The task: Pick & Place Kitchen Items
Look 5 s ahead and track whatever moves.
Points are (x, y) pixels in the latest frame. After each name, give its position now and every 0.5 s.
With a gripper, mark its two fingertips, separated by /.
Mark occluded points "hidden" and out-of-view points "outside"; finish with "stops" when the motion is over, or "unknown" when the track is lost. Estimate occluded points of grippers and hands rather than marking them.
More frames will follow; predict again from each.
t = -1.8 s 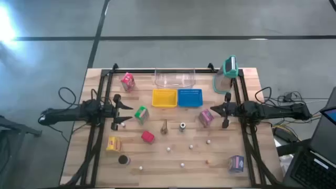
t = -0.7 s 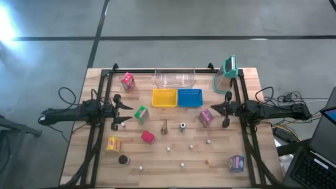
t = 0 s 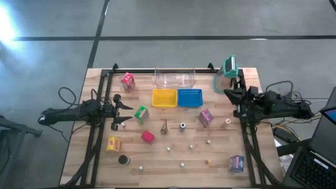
robot's right gripper: (223, 90)/(223, 90) (220, 99)/(222, 95) (221, 110)/(225, 104) (229, 120)/(233, 115) (228, 122)/(232, 117) (227, 123)/(230, 118) (225, 124)/(229, 119) stops

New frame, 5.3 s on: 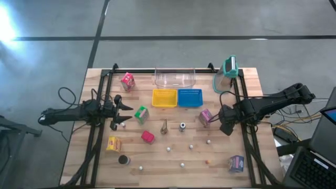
beige bottle with white cap: hidden hidden hidden (209, 101) (202, 95) hidden hidden hidden hidden hidden hidden
robot's right gripper: (226, 124)/(228, 121) (224, 120)/(226, 118) (219, 112)/(221, 109) (212, 99)/(213, 96) (199, 92)/(201, 89) (198, 91)/(200, 88) (197, 91)/(198, 88) (196, 92)/(197, 90) (196, 94)/(197, 91) (194, 94)/(197, 89) (197, 93)/(200, 87)

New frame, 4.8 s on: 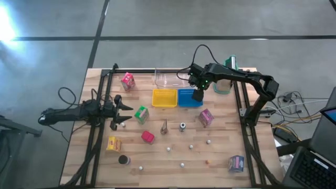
robot's right gripper: (196, 94)/(198, 88) (202, 95)/(204, 89) (203, 117)/(205, 111) (207, 136)/(210, 130) (213, 150)/(216, 144) (210, 162)/(213, 156) (209, 165)/(212, 159) (208, 165)/(211, 159) stops

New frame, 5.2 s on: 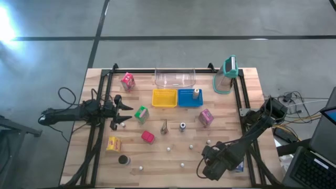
robot's right gripper: (208, 163)/(209, 160) (208, 163)/(209, 161) (204, 162)/(205, 159) (196, 142)/(197, 139) (192, 113)/(193, 111) (193, 95)/(194, 93) (197, 94)/(198, 92) (197, 96)/(198, 95) (197, 99)/(198, 97) (196, 99)/(197, 97) (197, 98)/(199, 95)

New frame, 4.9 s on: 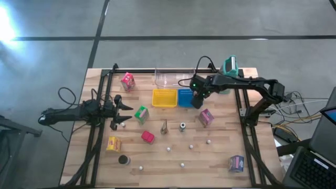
robot's right gripper: (196, 99)/(198, 95) (196, 98)/(198, 95) (198, 115)/(200, 111) (208, 141)/(209, 138) (211, 143)/(212, 141) (208, 144)/(210, 141) (208, 144)/(211, 140) (207, 144)/(209, 140) (207, 143)/(208, 141) (207, 144)/(208, 142) (201, 143)/(202, 141)

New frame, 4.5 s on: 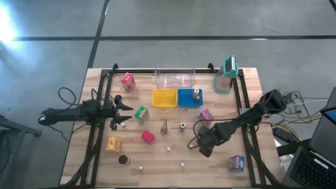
robot's right gripper: (207, 144)/(208, 142) (201, 143)/(202, 141) (199, 134)/(199, 133) (197, 122)/(198, 120) (195, 110)/(196, 108) (194, 101)/(195, 99) (194, 100)/(195, 99) (196, 102)/(197, 101) (195, 103)/(196, 102) stops

